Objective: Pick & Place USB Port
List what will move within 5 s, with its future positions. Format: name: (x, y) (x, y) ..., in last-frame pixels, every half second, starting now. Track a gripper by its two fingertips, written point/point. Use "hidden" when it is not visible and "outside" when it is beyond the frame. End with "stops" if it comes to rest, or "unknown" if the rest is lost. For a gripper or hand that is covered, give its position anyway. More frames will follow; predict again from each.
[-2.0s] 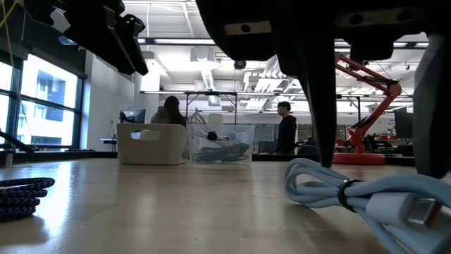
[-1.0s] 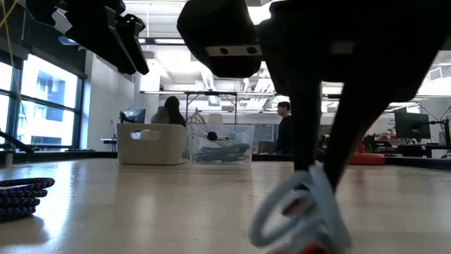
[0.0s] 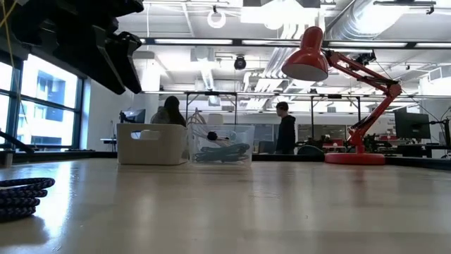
robot's left gripper: (137, 91)/(122, 92) (130, 81)/(110, 84) (148, 37)/(128, 41) outside outside outside outside outside outside outside outside

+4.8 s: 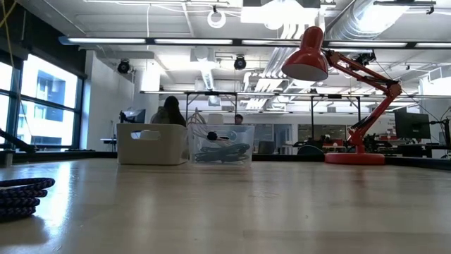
light grey bundled USB cable: hidden hidden (166, 7) (156, 51) hidden hidden hidden hidden hidden hidden hidden
robot's left gripper: outside outside outside (171, 53)/(170, 54) (168, 109)/(167, 109) (165, 123)/(160, 126) (159, 112)/(152, 116) (110, 83)/(96, 73) (63, 72)/(29, 51) outside outside

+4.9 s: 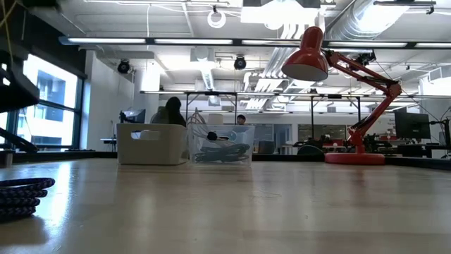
dark blue braided cable: (16, 199) (12, 191) (11, 187) (11, 187) (11, 187) (13, 186) (17, 184) (102, 119) (141, 17) (195, 21) (218, 22)
robot's left gripper: outside outside outside outside outside outside outside (110, 122)/(109, 123) (159, 13)/(159, 13) (201, 22)/(200, 22) (244, 22)/(243, 22)

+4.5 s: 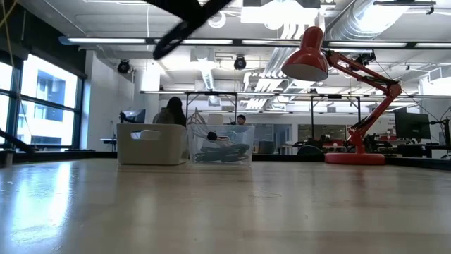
dark blue braided cable: (195, 21) (218, 22) (241, 22) (245, 27) (244, 32) (245, 36) (252, 32) (250, 39) (243, 72) (235, 115) (227, 141)
robot's left gripper: (201, 22)/(200, 22) (244, 22)/(243, 22) (255, 14)/(254, 14) (252, 26)/(251, 26) (253, 26)/(252, 26) (253, 27)/(252, 27) (254, 22)/(250, 22) (198, 49)/(190, 50) (171, 69)/(164, 73) (169, 72)/(163, 75) (167, 73)/(160, 77)
robot's right gripper: outside outside (272, 10)/(270, 5) (263, 3)/outside outside outside (252, 2)/(252, 2) outside (238, 57)/(238, 57) (235, 82)/(237, 81) (231, 80)/(237, 78)

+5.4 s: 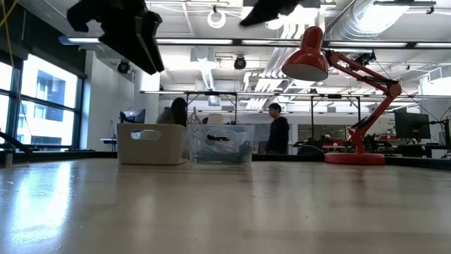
robot's left gripper: (160, 72)/(153, 75) (153, 15)/(149, 15) (143, 10)/(141, 13) (139, 31)/(137, 35) (142, 44)/(141, 48) (142, 27)/(140, 30) (140, 19)/(138, 22) (142, 25)/(140, 29) (151, 18)/(151, 26) outside/(141, 3) outside
robot's right gripper: (239, 29)/(243, 30) outside outside (389, 9)/(389, 9) (373, 10)/(373, 10) (364, 42)/(364, 42) (352, 56)/(352, 56) (350, 65)/(350, 65) stops

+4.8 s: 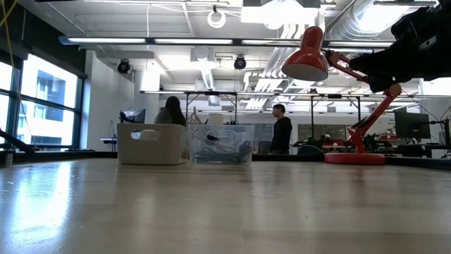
robot's left gripper: outside (90, 14)/(69, 13) (68, 23)/(68, 23) (59, 40)/(59, 40) (57, 19)/(57, 19) (72, 48)/(72, 48) (69, 66)/(69, 66) (56, 29)/(56, 29) (76, 40)/(76, 40) (108, 61)/(108, 61) (107, 61)/(107, 61)

